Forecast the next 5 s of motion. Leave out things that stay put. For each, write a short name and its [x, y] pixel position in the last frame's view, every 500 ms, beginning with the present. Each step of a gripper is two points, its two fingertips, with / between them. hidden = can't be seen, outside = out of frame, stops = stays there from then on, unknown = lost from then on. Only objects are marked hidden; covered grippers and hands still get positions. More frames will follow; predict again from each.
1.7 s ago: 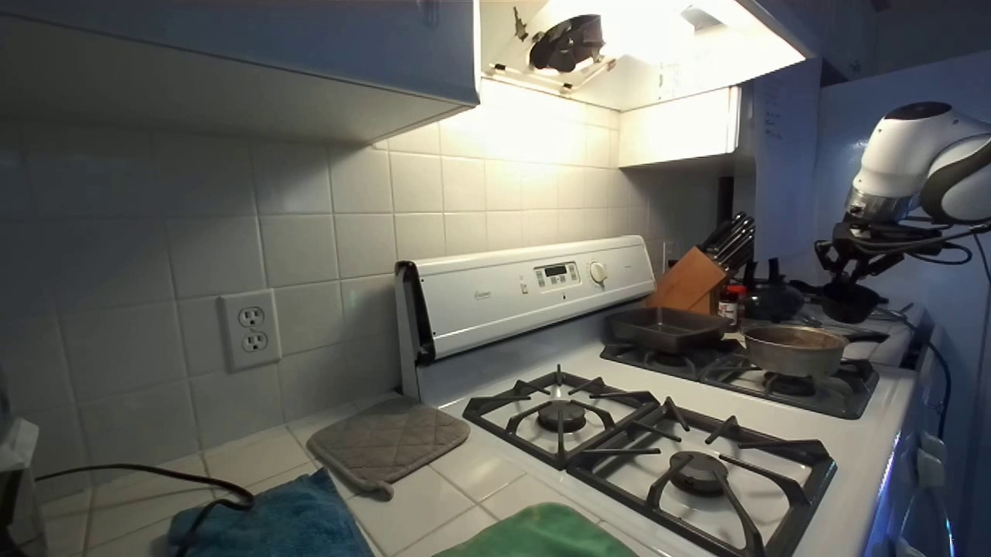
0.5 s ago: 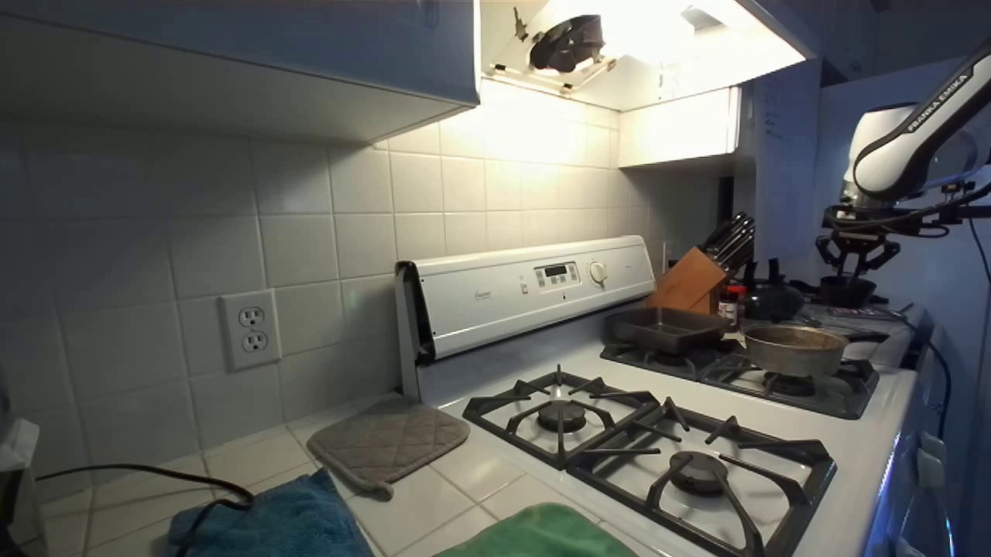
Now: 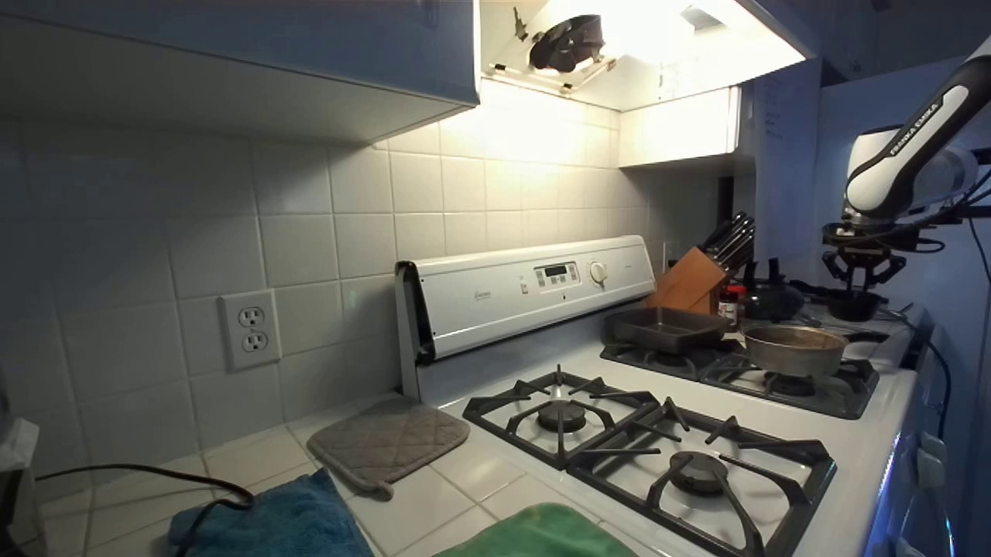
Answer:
small black bowl: [852, 305] [852, 316] [853, 327] [856, 334] stops
gripper: [863, 297]/[850, 295] [868, 311]/[855, 309] [865, 320]/[853, 319] [866, 326]/[854, 325] [865, 329]/[853, 328] [874, 327]/[844, 324] [882, 315]/[834, 312] [889, 304]/[840, 307] [883, 298]/[837, 305] [880, 298]/[835, 305] [869, 296]/[826, 303]

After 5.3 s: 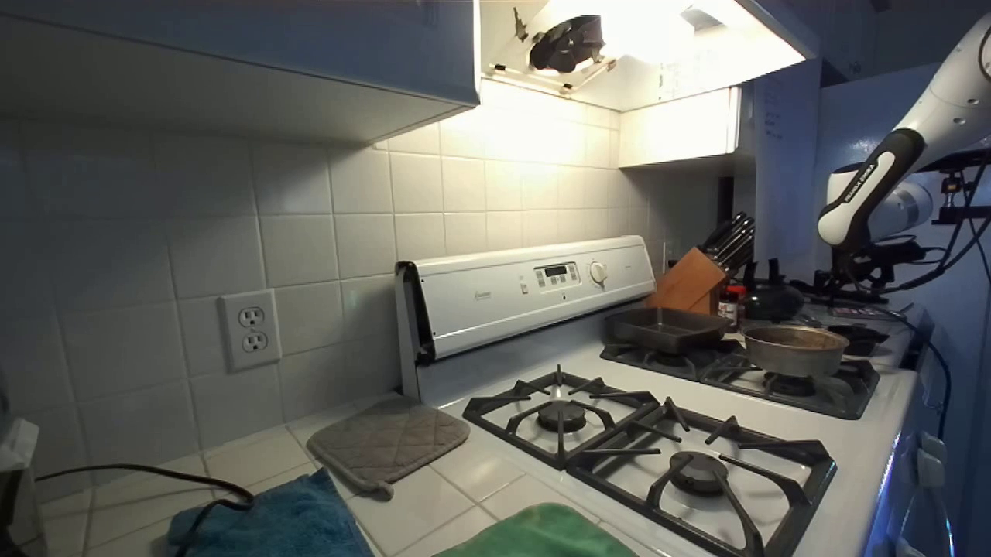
gripper: [874, 298]/[832, 306] [873, 298]/[833, 307] [865, 303]/[828, 313] [865, 304]/[829, 314] [864, 310]/[829, 320] [861, 313]/[827, 323] [856, 316]/[829, 324] [854, 318]/[830, 325] [857, 317]/[830, 325] [848, 322]/[830, 327] [841, 324]/[837, 325]

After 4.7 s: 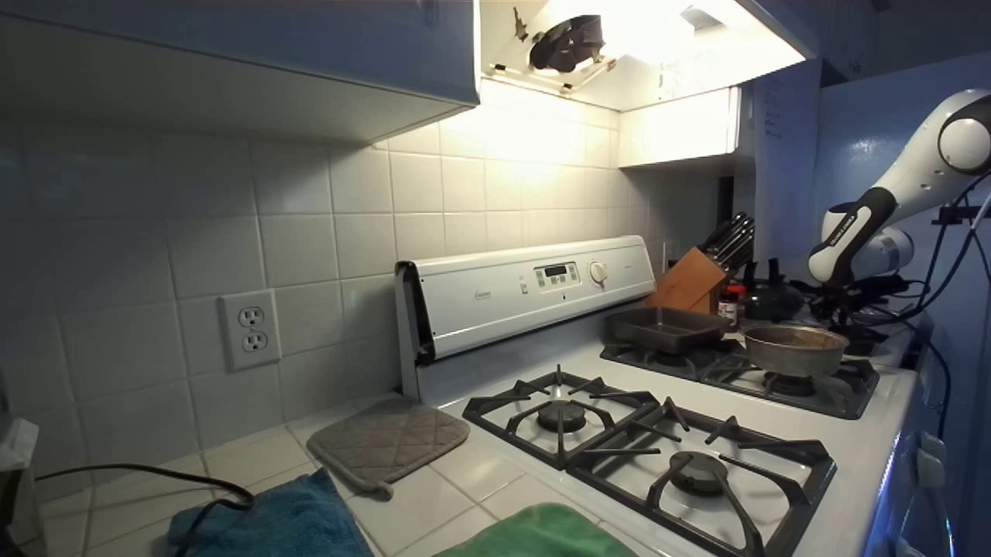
metal spoon: [811, 320] [811, 319] [810, 317] [810, 315] [810, 305] [806, 300] [801, 296] [802, 296] [804, 296] [805, 296] [807, 306]
gripper: [842, 324]/[833, 326] [841, 324]/[837, 325] [838, 321]/[834, 322] [829, 310]/[824, 311] [826, 304]/[821, 305] [825, 298]/[821, 299] [813, 297]/[809, 299] [804, 297]/[801, 298] [802, 299]/[799, 301] [800, 304]/[800, 306] [805, 312]/[807, 314]

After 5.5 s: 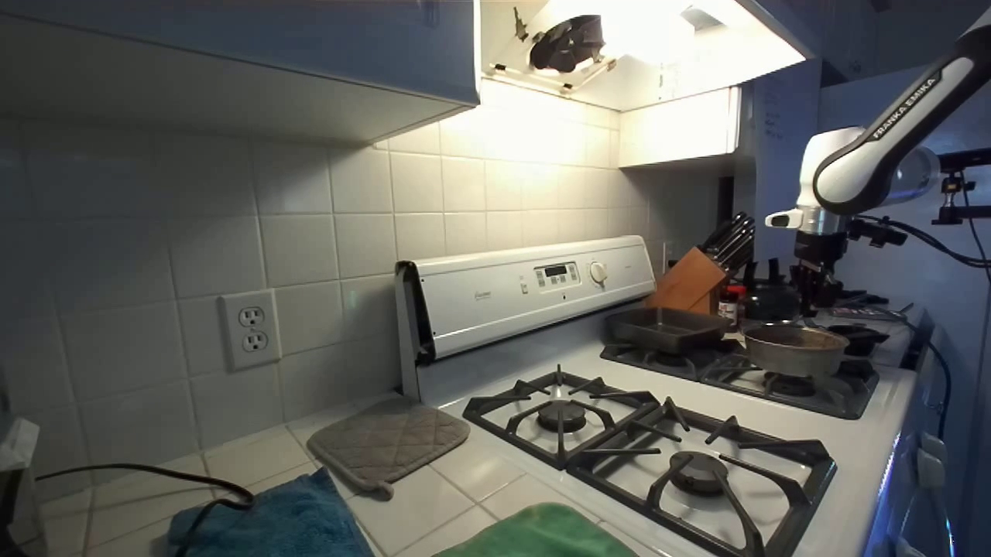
metal spoon: [805, 316] [802, 321] [803, 330] [804, 339] [802, 342] [799, 342] [796, 341] [792, 340] [796, 338] [805, 336] [809, 338]
gripper: [807, 317]/[810, 319] [801, 318]/[806, 320] [805, 328]/[810, 331] [804, 337]/[810, 339] [802, 340]/[808, 343] [798, 342]/[803, 345] [790, 344]/[794, 346] [789, 340]/[793, 343] [795, 336]/[799, 339] [807, 331]/[812, 333] [809, 336]/[814, 338]

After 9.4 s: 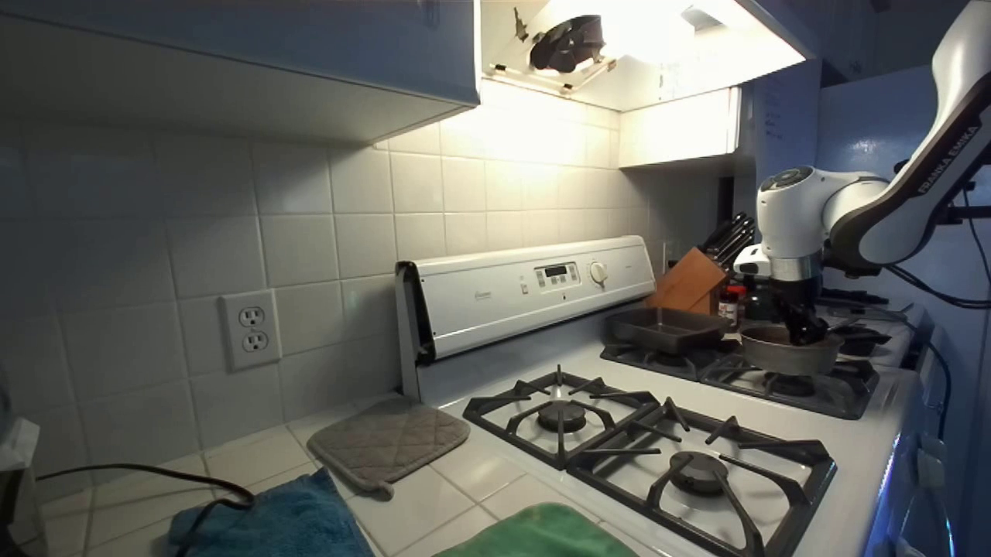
gripper: [796, 343]/[800, 346] [796, 341]/[799, 345] [796, 342]/[799, 345] [792, 331]/[796, 334] [789, 315]/[792, 318] [784, 306]/[787, 309] [782, 305]/[786, 310] [788, 312]/[802, 332] [791, 330]/[802, 348] [792, 343]/[794, 347] [790, 343]/[791, 345]

